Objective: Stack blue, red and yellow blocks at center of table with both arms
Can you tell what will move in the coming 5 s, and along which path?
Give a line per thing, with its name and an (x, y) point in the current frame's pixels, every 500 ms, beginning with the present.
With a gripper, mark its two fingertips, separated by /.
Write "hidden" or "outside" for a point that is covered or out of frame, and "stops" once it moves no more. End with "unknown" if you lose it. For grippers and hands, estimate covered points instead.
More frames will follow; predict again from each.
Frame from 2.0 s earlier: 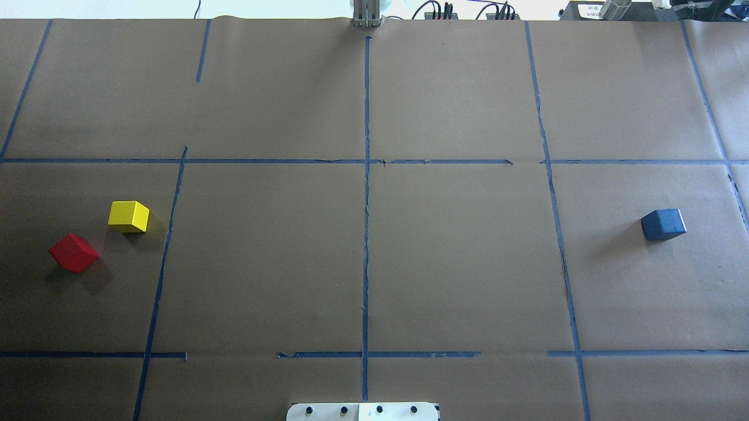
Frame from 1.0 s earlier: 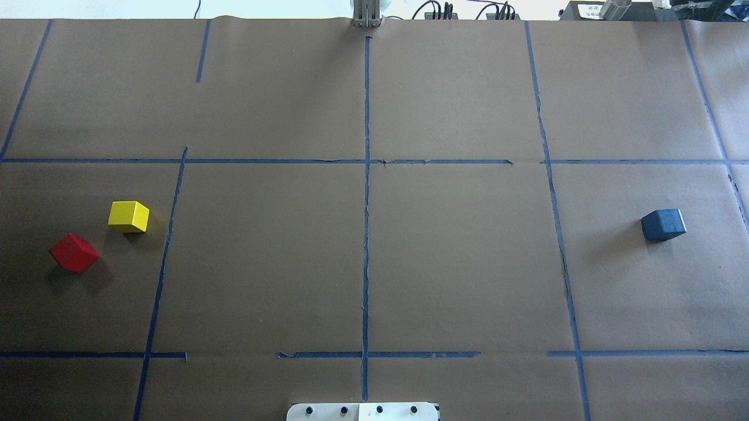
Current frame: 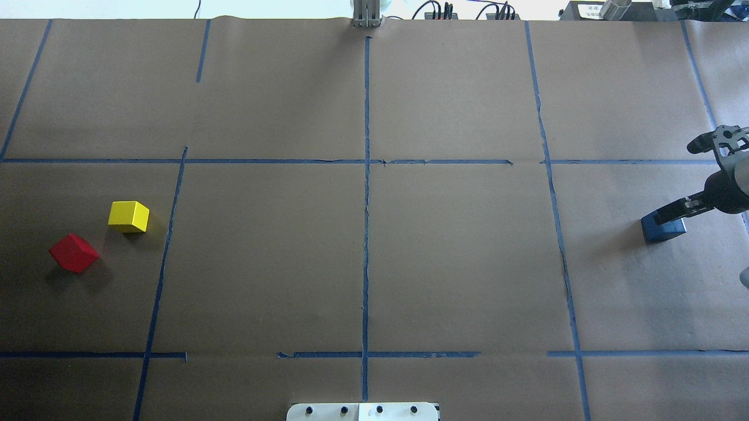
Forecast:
blue block: (664, 225) (663, 225) (658, 221) (614, 208) (528, 196) hidden hidden (367, 225) stops
robot's right gripper: (655, 221)/(694, 210) (647, 235)/(684, 224) (644, 238)/(669, 230) (614, 216)/(635, 211) (473, 211)/(497, 210) (367, 225)/(393, 226) (353, 234)/(379, 235) (339, 227)/(383, 228) (369, 172)/(415, 175) (498, 133)/(542, 128) (686, 141)/(724, 124)

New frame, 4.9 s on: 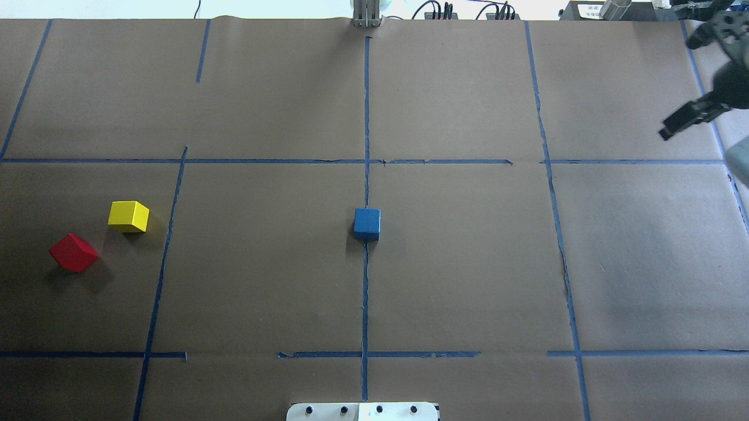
red block: (74, 253) (74, 253) (74, 253) (74, 253) (74, 253) (74, 253) (76, 253) (80, 254) (86, 248) (115, 238) (219, 234)
robot's left gripper: outside outside outside (13, 209)/(45, 231) (49, 239)/(80, 262) (55, 244)/(85, 267) (56, 245)/(86, 267) (70, 253)/(91, 269) (77, 248)/(95, 261) (94, 236)/(119, 244) (214, 240)/(242, 243)
robot's right gripper: (655, 137)/(695, 121) outside outside outside outside stops

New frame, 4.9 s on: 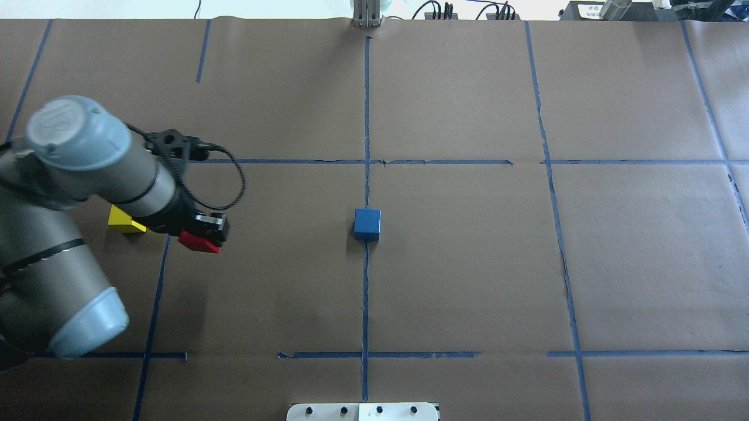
red block: (201, 236) (309, 224) (355, 215) (363, 223) stops
robot's left gripper: (192, 238)/(220, 242) (296, 230)/(325, 230) (344, 221)/(371, 221) (353, 229)/(379, 231) (354, 231)/(380, 232) (353, 230)/(380, 232) (356, 229)/(383, 231) (355, 229)/(382, 230) (351, 223)/(382, 225) (344, 204)/(389, 205) (293, 173)/(338, 178)

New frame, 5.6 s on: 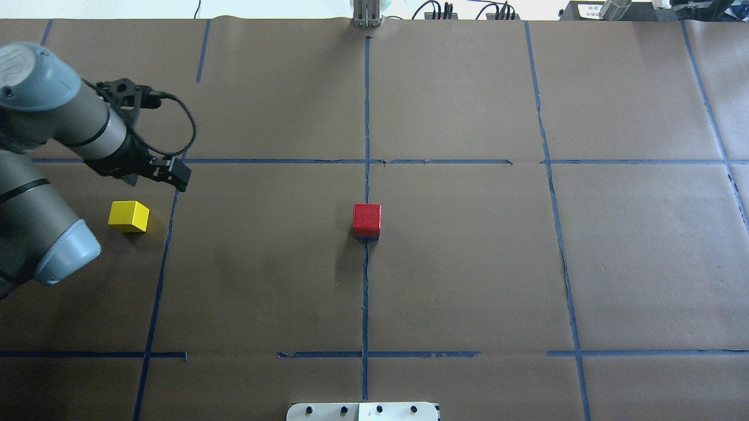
yellow block: (129, 216) (129, 216) (129, 216) (129, 216) (129, 216) (147, 208) (227, 169) (321, 177) (361, 193) (366, 200) (367, 206)
robot's left gripper: (141, 183)/(186, 189) (93, 205)/(137, 210) (92, 211)/(136, 214) (102, 210)/(145, 213) (116, 219)/(152, 222) (141, 211)/(165, 213) (217, 170)/(244, 173) (310, 180)/(338, 181) (351, 199)/(380, 199) (354, 208)/(383, 208) (354, 212)/(382, 213)

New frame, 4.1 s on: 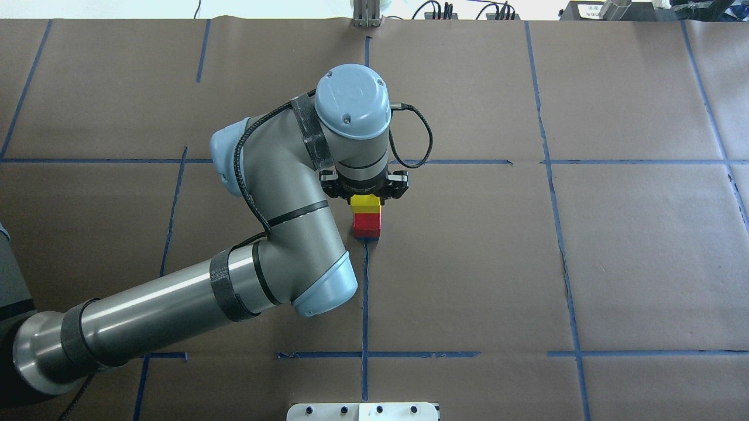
robot's left gripper: (352, 201)/(381, 202) (354, 208)/(382, 209) (354, 213)/(382, 213) (355, 215)/(383, 215) (356, 214)/(384, 215) (352, 213)/(387, 214) (344, 205)/(392, 206) (314, 179)/(365, 181) (162, 142)/(211, 154) outside/(13, 149) outside

